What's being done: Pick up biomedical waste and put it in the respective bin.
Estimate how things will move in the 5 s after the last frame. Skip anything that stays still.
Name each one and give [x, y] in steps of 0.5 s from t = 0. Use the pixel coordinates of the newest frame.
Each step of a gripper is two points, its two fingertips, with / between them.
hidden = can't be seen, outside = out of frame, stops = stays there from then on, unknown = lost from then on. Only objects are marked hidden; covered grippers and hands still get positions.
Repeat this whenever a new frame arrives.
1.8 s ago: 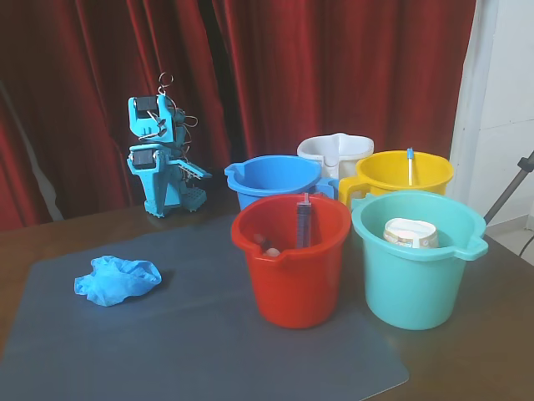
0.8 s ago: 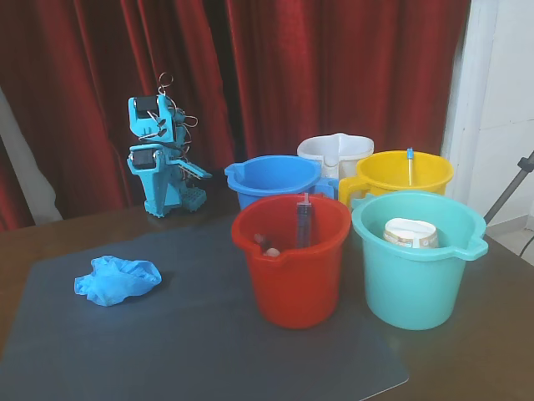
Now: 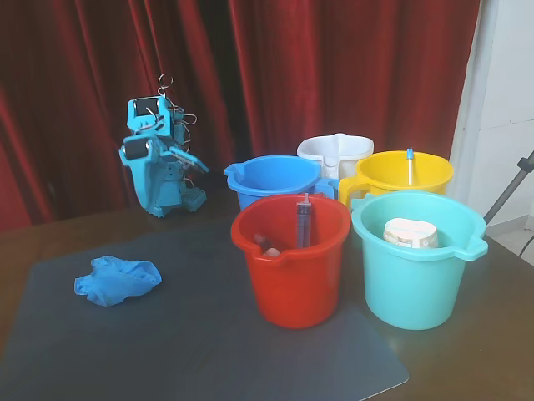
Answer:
gripper: [149, 212]/[149, 212] [128, 179]/[128, 179] [103, 204]/[103, 204] [115, 222]/[62, 231] [135, 241]/[50, 261] [147, 236]/[89, 276] [124, 222]/[78, 260] [126, 248]/[79, 284] [133, 253]/[94, 292] [134, 276]/[95, 311] [134, 283]/[103, 313]

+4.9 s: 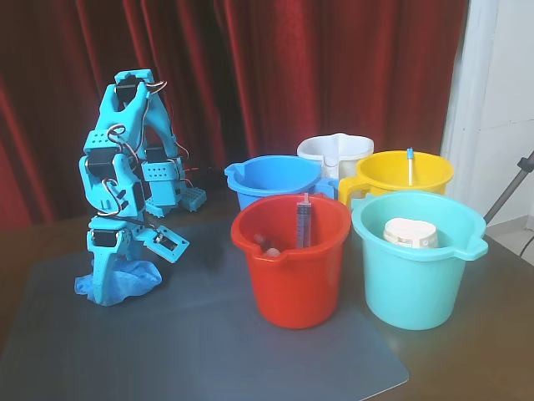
crumpled blue glove: [117, 280] [114, 281] [171, 231] [268, 145] [357, 95] [405, 93] [410, 99] [415, 124] [416, 134] [416, 139] [420, 149]
gripper: [134, 283]/[103, 313] [129, 291]/[127, 293] [94, 252]/[90, 252] [227, 119]/[225, 119] [393, 96]/[392, 97] [419, 89]/[418, 90] [423, 115]/[423, 115] [427, 128]/[427, 129] [427, 134]/[427, 134] [428, 135]/[427, 137] [424, 137]/[416, 152]

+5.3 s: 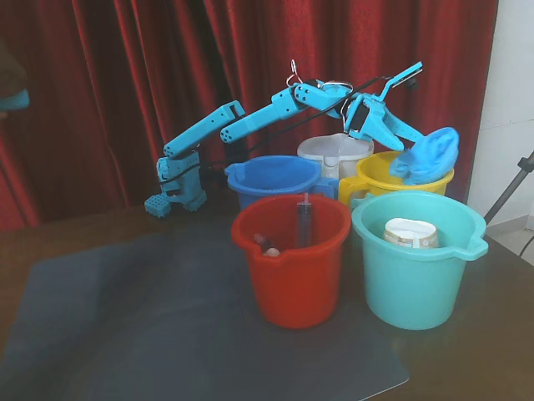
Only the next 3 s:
gripper: [421, 137]/[411, 155] [399, 140]/[389, 163] outside/[287, 6] [169, 50]/[161, 43] [140, 138]/[140, 138] [148, 193]/[148, 193] [155, 215]/[155, 215]

